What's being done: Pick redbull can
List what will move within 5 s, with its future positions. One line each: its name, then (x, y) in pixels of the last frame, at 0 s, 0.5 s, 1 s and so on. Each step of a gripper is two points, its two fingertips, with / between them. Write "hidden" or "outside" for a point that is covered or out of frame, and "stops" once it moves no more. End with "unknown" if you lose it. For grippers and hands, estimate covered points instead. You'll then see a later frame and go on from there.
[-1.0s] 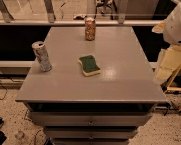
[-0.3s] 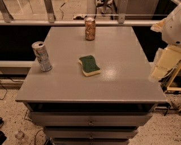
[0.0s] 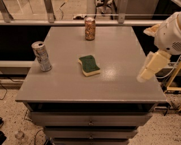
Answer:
robot gripper: (140, 79)/(145, 31) (117, 75)/(126, 32) (98, 69)/(111, 29) (89, 68)/(103, 29) (73, 65)/(88, 28) (60, 64)/(76, 30) (51, 65)/(67, 34) (44, 67)/(61, 37) (38, 69)/(55, 40) (34, 68)/(48, 44) (33, 62)/(41, 50)

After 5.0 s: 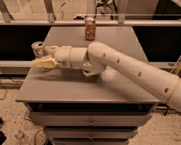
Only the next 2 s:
silver and blue Red Bull can: (42, 57) (40, 57) (40, 57) (39, 53) (38, 45)
robot gripper: (33, 62)/(41, 50) (33, 60)/(40, 51) (33, 59)/(40, 51) (32, 55)/(39, 46) (31, 47)/(38, 38)

